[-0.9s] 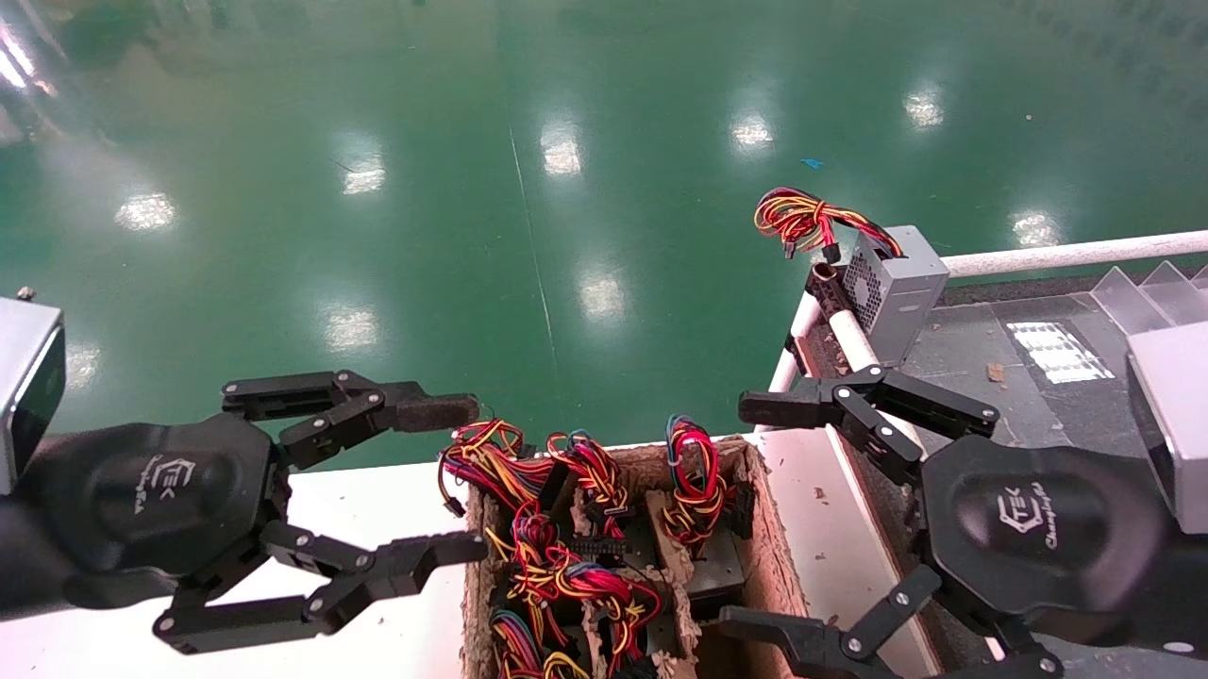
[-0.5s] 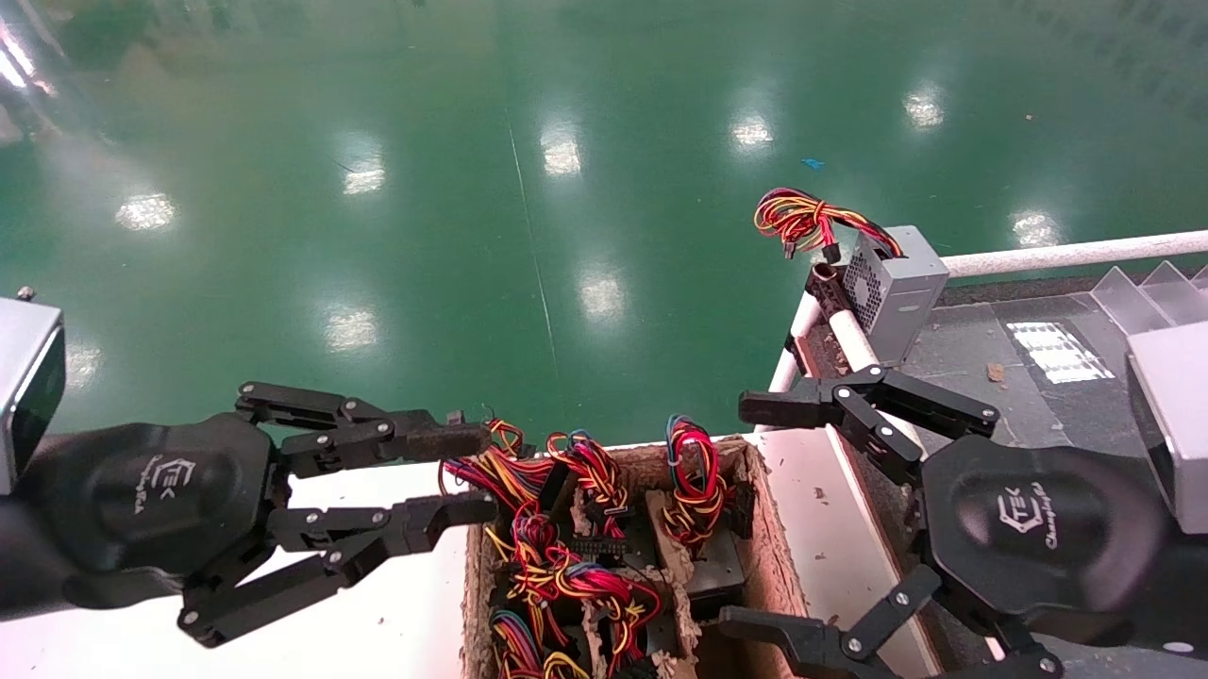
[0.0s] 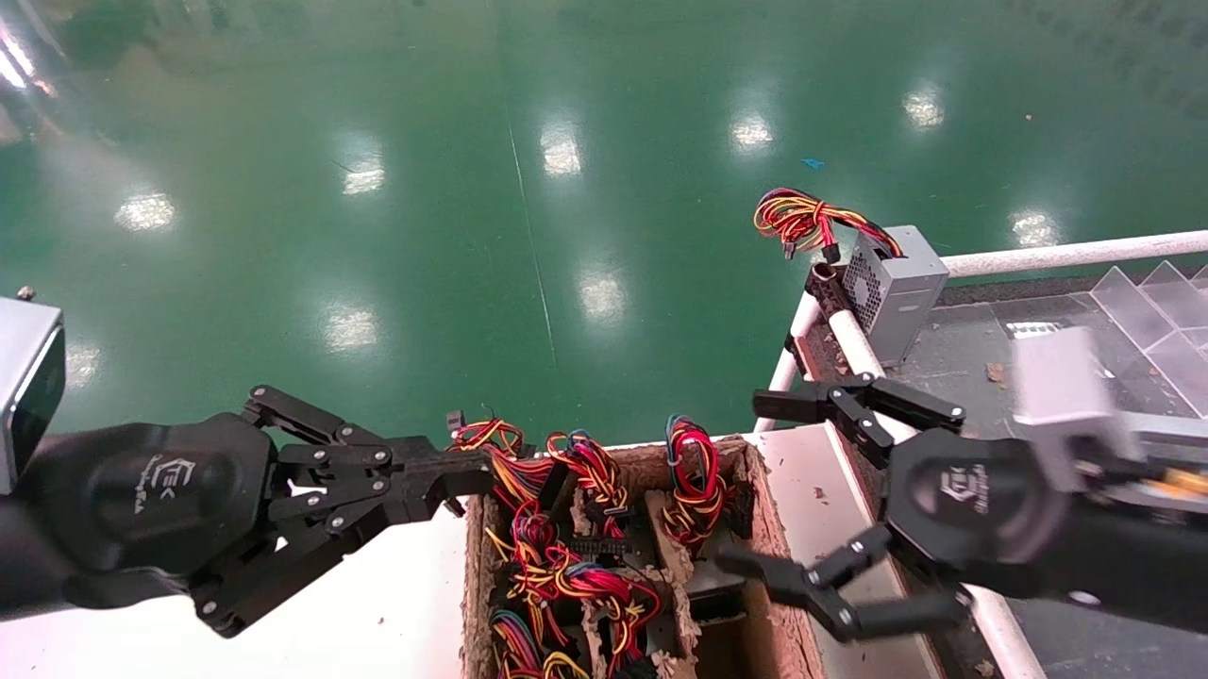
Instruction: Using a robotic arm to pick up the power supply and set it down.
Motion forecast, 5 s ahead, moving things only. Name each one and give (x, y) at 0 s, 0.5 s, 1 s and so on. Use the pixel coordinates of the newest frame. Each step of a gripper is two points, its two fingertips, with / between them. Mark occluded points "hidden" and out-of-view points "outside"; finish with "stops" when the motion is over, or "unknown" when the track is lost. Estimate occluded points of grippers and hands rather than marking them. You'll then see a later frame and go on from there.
grey power supply with coloured cables: (698, 532) (698, 532) (698, 532) (706, 510) (724, 456) (742, 403) (863, 236) (948, 167) (965, 213) (982, 259) (975, 263)
robot's left gripper: (495, 483)/(494, 460) (495, 478)/(495, 465) (492, 501)/(491, 444) (477, 548)/(477, 409) (458, 580)/(461, 390) stops
robot's right gripper: (725, 548)/(751, 433) (726, 490)/(761, 423) (692, 468)/(722, 419) (680, 461)/(696, 435) (686, 447)/(690, 438) (732, 316)/(737, 308) outside outside (1166, 113)/(1176, 106) (1053, 135)/(1061, 129) (1007, 120)/(1014, 114)

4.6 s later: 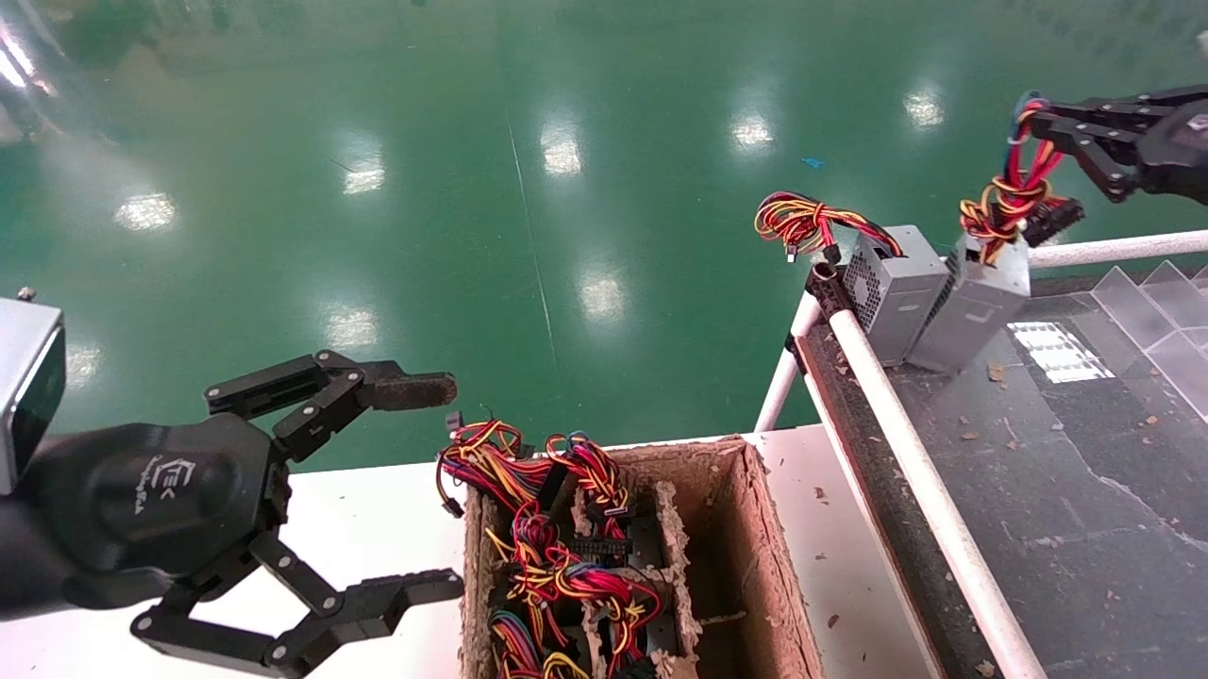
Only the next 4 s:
grey power supply with coloured cables: (985, 268) (972, 262) (959, 257) stops
robot's right gripper: (1040, 131)/(1047, 125) (1002, 119)/(1010, 113) (994, 125)/(1006, 116) (966, 136)/(1000, 109) (906, 180)/(957, 126) (836, 268)/(883, 191) (763, 437)/(791, 322) (724, 652)/(731, 468) (727, 632)/(736, 456)

